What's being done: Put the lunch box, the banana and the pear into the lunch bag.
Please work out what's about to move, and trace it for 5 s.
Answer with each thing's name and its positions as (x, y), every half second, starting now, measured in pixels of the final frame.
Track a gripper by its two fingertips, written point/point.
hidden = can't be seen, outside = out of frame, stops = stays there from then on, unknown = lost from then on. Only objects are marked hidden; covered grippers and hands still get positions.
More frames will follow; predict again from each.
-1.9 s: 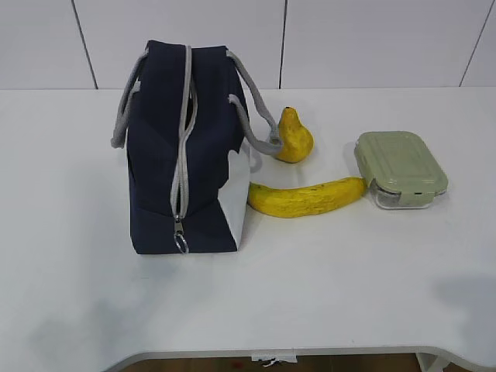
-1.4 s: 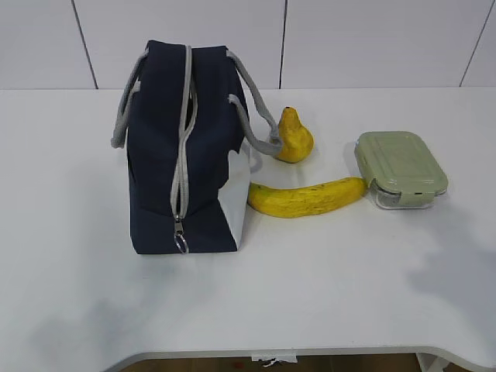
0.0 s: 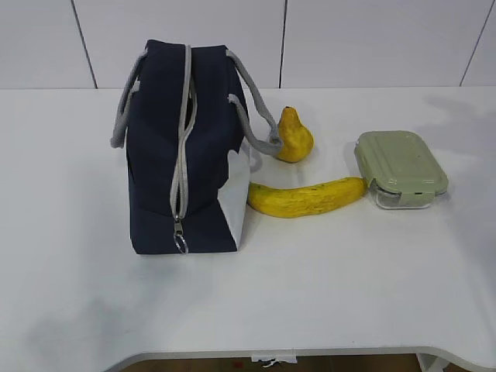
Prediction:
green-lidded lunch box: (401, 169) (401, 169) (401, 169) (401, 169) (401, 169) (398, 169) (394, 168) (398, 166) (400, 147) (358, 92) (313, 41)
robot's right gripper: outside (488, 149)/outside (450, 141)/(469, 160) (428, 152)/(444, 170) (406, 154)/(420, 172) (407, 153)/(417, 165) (408, 153)/(417, 166) (413, 153)/(423, 169) (433, 128)/(446, 143) (428, 54)/(440, 74) (328, 12)/(336, 37)

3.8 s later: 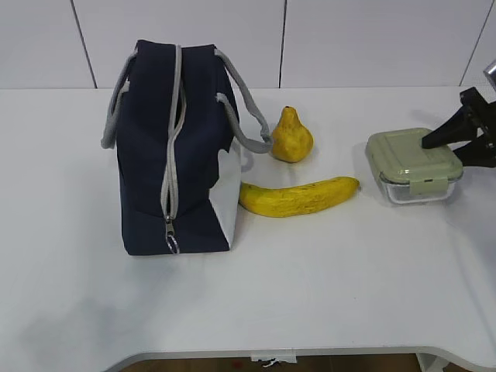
green-lidded lunch box: (414, 165) (372, 110) (329, 54) (260, 38) (244, 28) (230, 28) (225, 24) (223, 40) (221, 62) (219, 85) (215, 102)
robot's left gripper: outside outside outside (32, 91)/(57, 78) (101, 91)/(124, 80) (129, 104)/(148, 90) (126, 101)/(150, 84) (132, 112)/(142, 106) (129, 120)/(131, 119) (128, 121)/(129, 121) (136, 116)/(137, 115)
robot's right gripper: (427, 146)/(440, 161) (442, 80)/(454, 98) (362, 20)/(370, 44) (274, 3)/(284, 29) outside/(279, 22) outside/(262, 18) outside/(261, 17) outside/(256, 13) (225, 7)/(238, 32) (221, 56)/(236, 74) (220, 79)/(238, 91)

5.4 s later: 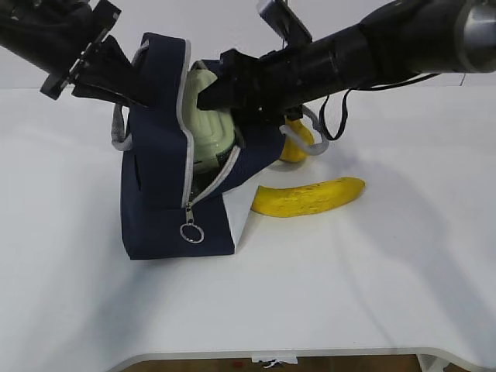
navy lunch bag: (191, 151) (187, 156) (186, 160) (186, 162) (186, 163) (185, 161) (183, 160) stops
green-lidded lunch box: (198, 122) (191, 138) (186, 154) (185, 162) (182, 167) (182, 173) (181, 177) (179, 177) stops
robot's left gripper: (149, 102)/(150, 101) (132, 119)/(133, 119) (130, 121)/(131, 121) (130, 121)/(131, 121) (129, 122)/(130, 121) (124, 125)/(126, 125) (124, 126)/(125, 125) (119, 129)/(120, 129) (117, 131)/(118, 130) (114, 133)/(115, 132) (112, 134)/(113, 133)
robot's right gripper: (204, 101)/(223, 112) (198, 122)/(217, 132) (196, 139)/(214, 148) (196, 148)/(214, 158) (194, 149)/(218, 161) (202, 140)/(232, 145) (226, 128)/(256, 122) (292, 155)/(318, 135) (347, 169)/(357, 136) (330, 183)/(329, 148) (321, 195)/(317, 161)

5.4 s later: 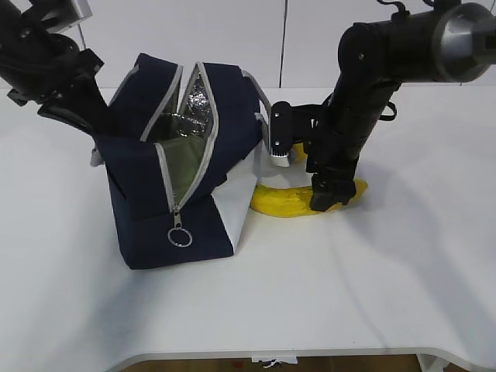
yellow banana: (306, 199) (306, 199) (306, 199) (306, 199) (309, 201) (313, 208) (316, 208) (315, 193) (316, 177) (331, 153) (370, 122)
robot's right gripper: (319, 205)/(314, 172) (313, 211)/(309, 179) (309, 212)/(306, 180) (307, 212)/(306, 180) (306, 208)/(306, 186) (307, 214)/(307, 199) (311, 223)/(311, 209) (301, 192)/(304, 179) (302, 181)/(305, 168) (316, 157)/(320, 144) (350, 128)/(355, 112)

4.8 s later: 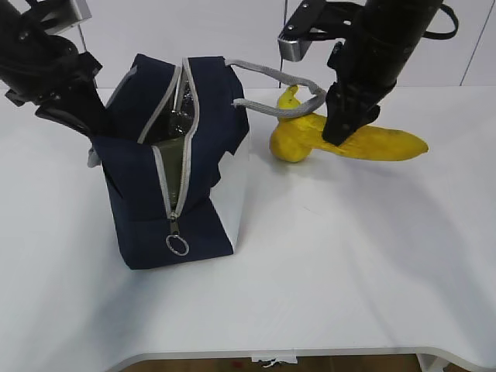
navy lunch bag: (175, 160) (175, 160) (175, 160) (175, 160) (175, 160) (175, 160) (177, 160) (181, 159) stops
green-lidded lunch box: (171, 178) (171, 178) (171, 178) (171, 178) (171, 178) (171, 178) (173, 178) (179, 178) stops
yellow banana: (349, 136) (402, 102) (426, 89) (390, 115) (295, 96) (202, 48) (175, 65) (189, 109) (195, 122) hidden hidden
robot's left gripper: (109, 135)/(111, 135) (109, 135)/(111, 135) (109, 135)/(110, 135) (109, 135)/(110, 135) (109, 135)/(110, 135) (109, 135)/(111, 135) (111, 134)/(113, 134) (127, 124)/(128, 123) (133, 119)/(134, 118) (134, 118)/(135, 118) (130, 122)/(131, 121)
robot's right gripper: (334, 137)/(339, 123) (384, 109)/(389, 92) (405, 90)/(417, 74) (370, 103)/(388, 93) (277, 89)/(297, 91) outside/(206, 1) (175, 33)/(189, 48) (191, 95)/(206, 102) (190, 111)/(208, 118) (197, 98)/(226, 105) (265, 53)/(300, 52)

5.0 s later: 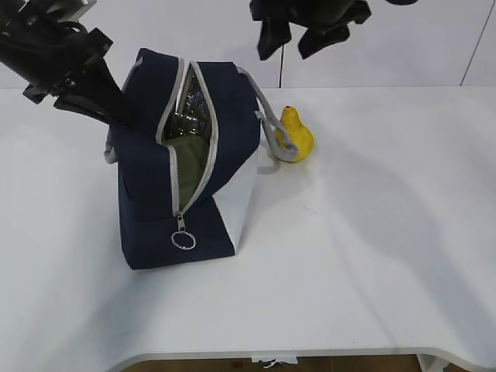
yellow pear: (292, 138) (292, 138) (292, 138) (293, 138) (293, 138) (300, 127) (304, 88) (248, 33) (201, 55) (184, 104) (184, 140)
robot's right gripper: (265, 53)/(300, 52) (291, 70)/(323, 67) (281, 93)/(310, 90) (279, 113)/(307, 110) (279, 115)/(306, 113) (289, 114)/(303, 112) (307, 64)/(323, 62) outside (204, 12)/(219, 20) (189, 71)/(202, 76) (185, 71)/(213, 80)

